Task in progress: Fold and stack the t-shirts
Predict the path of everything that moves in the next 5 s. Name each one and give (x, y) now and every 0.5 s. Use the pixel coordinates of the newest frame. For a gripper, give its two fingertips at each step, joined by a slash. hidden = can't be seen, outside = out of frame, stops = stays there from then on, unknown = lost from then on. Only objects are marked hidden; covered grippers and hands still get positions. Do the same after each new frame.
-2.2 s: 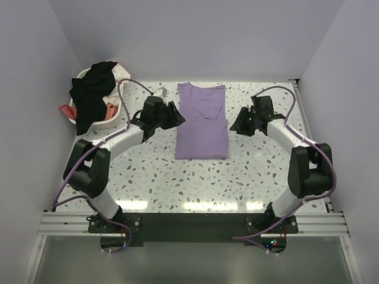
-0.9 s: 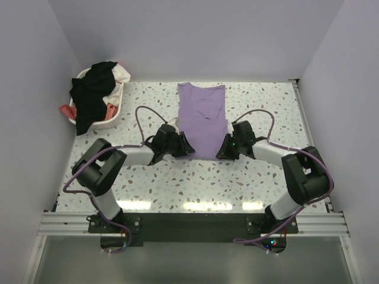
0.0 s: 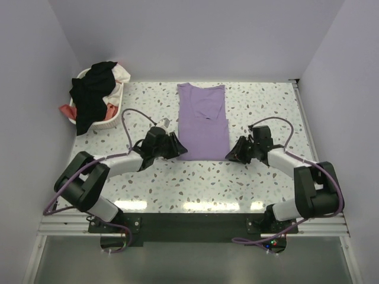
purple t-shirt: (203, 123) (203, 123) (203, 123) (202, 125) (200, 134) (200, 144) (200, 143) (201, 132) (199, 125) stops
robot's left gripper: (182, 152)/(186, 150) (175, 155)/(183, 153) (177, 156)/(183, 154) (180, 156)/(180, 156) (178, 170)/(178, 170) (178, 180)/(178, 180) (178, 162)/(178, 162) (181, 124)/(181, 124) (175, 108)/(175, 108) (158, 107)/(164, 102) (177, 112)/(177, 112)
robot's right gripper: (226, 157)/(229, 159) (229, 158)/(234, 160) (227, 155)/(232, 158) (227, 157)/(228, 158) (229, 164)/(229, 164) (234, 174)/(234, 174) (234, 161)/(234, 161) (225, 116)/(225, 116) (215, 99)/(216, 99) (214, 93)/(221, 98) (200, 111)/(207, 113)

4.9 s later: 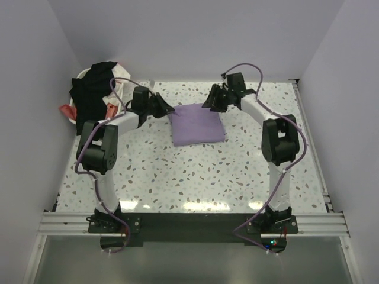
purple t-shirt: (197, 124) (196, 123) (196, 123) (196, 123) (194, 121) (192, 121) (191, 121) (204, 128) (243, 144) (276, 165) (277, 172)
robot's left gripper: (173, 110)/(174, 110) (174, 116)/(174, 116) (172, 113)/(173, 112) (175, 101)/(176, 100) (173, 105)/(175, 103) (169, 103)/(176, 99) (166, 91)/(173, 87) (162, 98)/(170, 95) (163, 107)/(171, 105) (166, 114)/(174, 113) (164, 116)/(172, 116)
robot's right gripper: (203, 107)/(211, 110) (203, 113)/(210, 115) (207, 113)/(215, 116) (207, 119)/(215, 121) (207, 122)/(219, 125) (208, 113)/(221, 114) (208, 118)/(211, 118) (222, 129)/(222, 129) (263, 152)/(263, 152) (295, 178)/(295, 178) (287, 180)/(292, 199)

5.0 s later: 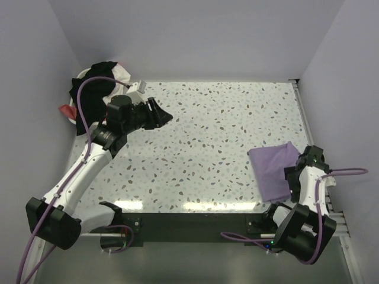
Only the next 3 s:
purple t-shirt: (277, 172) (277, 172) (277, 172) (280, 168) (283, 163) (285, 165) (287, 166)
robot's left gripper: (164, 117)/(172, 116) (164, 120)/(172, 119) (165, 121)/(173, 120) (166, 123)/(174, 121) (167, 121)/(174, 120) (166, 120)/(174, 119) (159, 130)/(167, 130)
robot's right gripper: (287, 179)/(293, 200) (283, 159)/(293, 179) (272, 157)/(279, 175) (281, 152)/(282, 172) (284, 148)/(283, 167) (281, 139)/(289, 159) (231, 138)/(250, 147)

